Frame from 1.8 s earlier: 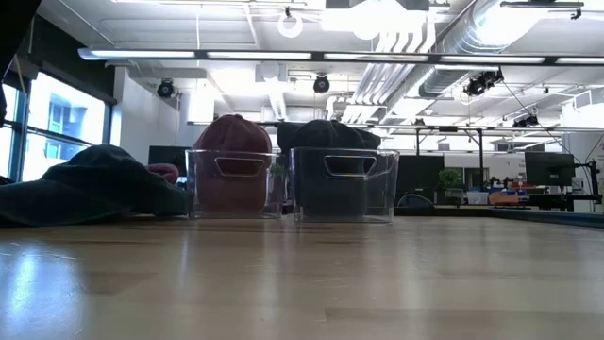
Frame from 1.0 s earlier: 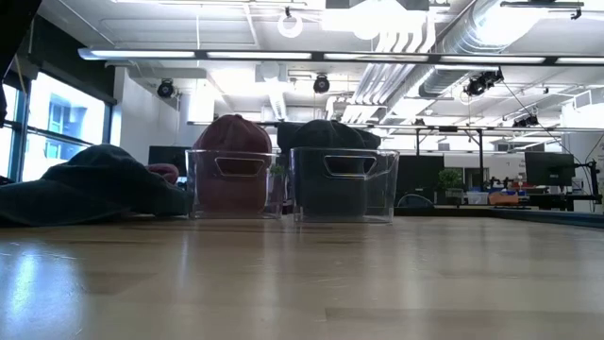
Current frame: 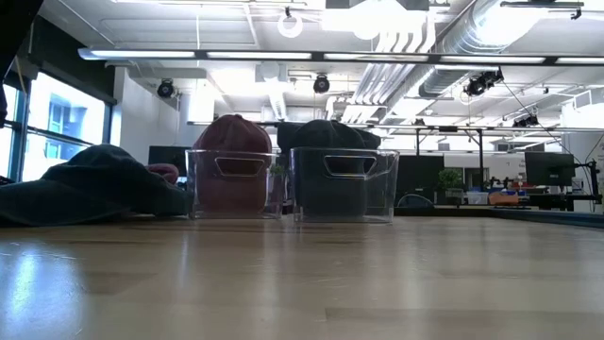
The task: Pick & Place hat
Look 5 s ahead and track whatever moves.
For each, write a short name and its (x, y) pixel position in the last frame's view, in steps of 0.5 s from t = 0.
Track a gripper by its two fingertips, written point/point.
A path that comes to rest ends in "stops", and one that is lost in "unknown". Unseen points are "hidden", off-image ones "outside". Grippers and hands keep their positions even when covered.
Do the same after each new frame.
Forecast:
maroon baseball cap: hidden hidden hidden hidden hidden (408, 17) (304, 23) (280, 69) (256, 116) (232, 162) (234, 159)
robot's left gripper: outside outside outside outside outside outside outside (271, 30)/(271, 30) (261, 100)/(261, 100) (238, 130)/(238, 130) (238, 124)/(238, 124)

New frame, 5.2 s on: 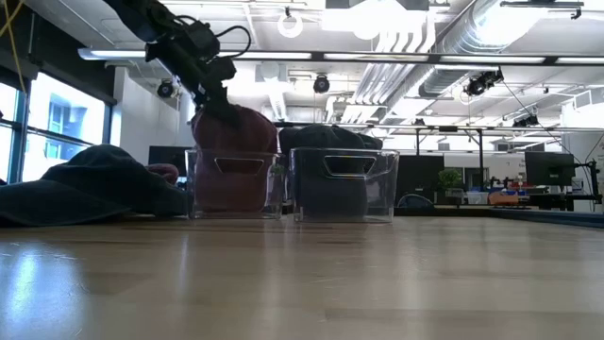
dark green baseball cap: (93, 189) (93, 189) (93, 189) (93, 189) (93, 189) (93, 189) (93, 189) (91, 187) (117, 138) (187, 62) (279, 21)
robot's left gripper: (240, 122)/(240, 122) (230, 109)/(234, 103) (236, 95)/(238, 87) (255, 115)/(257, 115) (237, 66)/(237, 66) (152, 115)/(153, 115) (122, 158)/(140, 157) (107, 178)/(114, 178) (122, 112)/(122, 111) (191, 13)/(191, 13) outside

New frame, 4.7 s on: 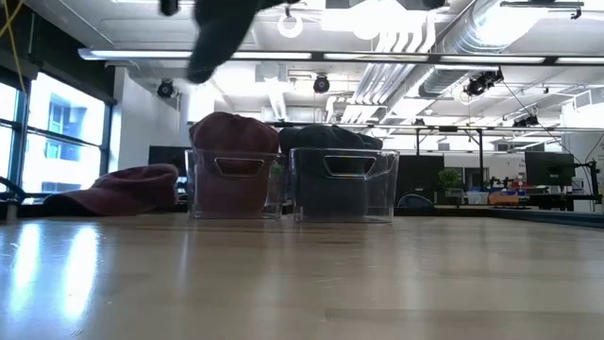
dark green baseball cap: (225, 28) (315, 17) (370, 9) hidden hidden hidden hidden hidden hidden hidden hidden

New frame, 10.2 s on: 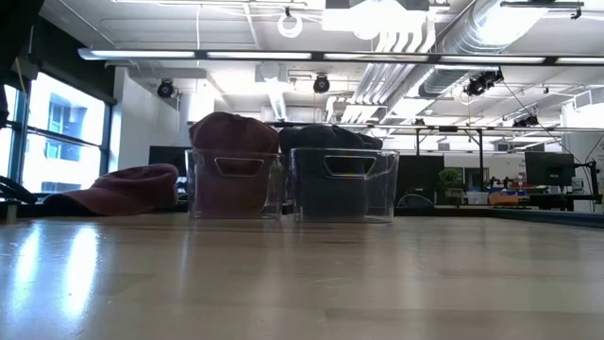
dark green baseball cap: hidden hidden hidden hidden hidden hidden hidden hidden (353, 8) (342, 5) (341, 4)

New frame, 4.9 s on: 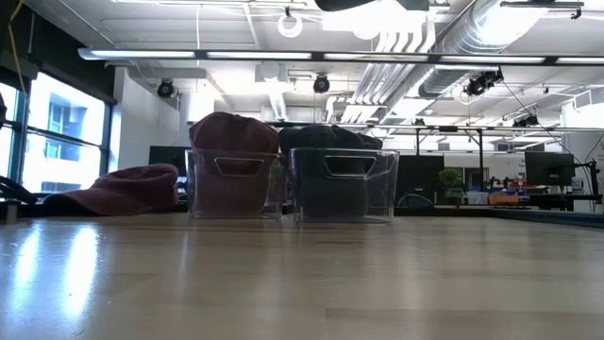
dark green baseball cap: (341, 4) hidden hidden hidden hidden hidden hidden hidden hidden (357, 5) (358, 6)

